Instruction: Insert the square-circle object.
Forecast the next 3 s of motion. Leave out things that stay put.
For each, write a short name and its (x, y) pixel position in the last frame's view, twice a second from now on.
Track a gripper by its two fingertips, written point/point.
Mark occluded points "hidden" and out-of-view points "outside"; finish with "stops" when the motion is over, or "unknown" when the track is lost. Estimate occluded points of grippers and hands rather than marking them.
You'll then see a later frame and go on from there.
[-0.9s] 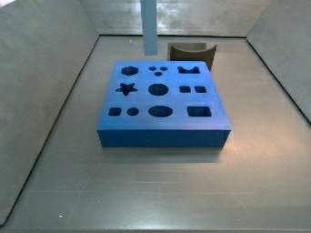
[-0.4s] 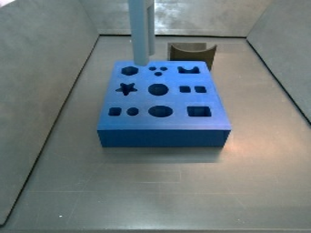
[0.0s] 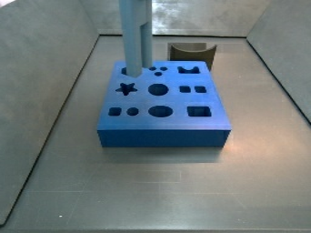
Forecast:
gray-blue square-circle peg: (136, 24) (110, 38) (113, 50) (117, 62) (118, 75) (118, 90) (120, 100)
white robot gripper: outside (115, 15)/(101, 12) (116, 32)/(107, 27) (116, 49)/(114, 43) (116, 65)/(118, 59) (117, 82)/(118, 75) (120, 92)/(121, 85)

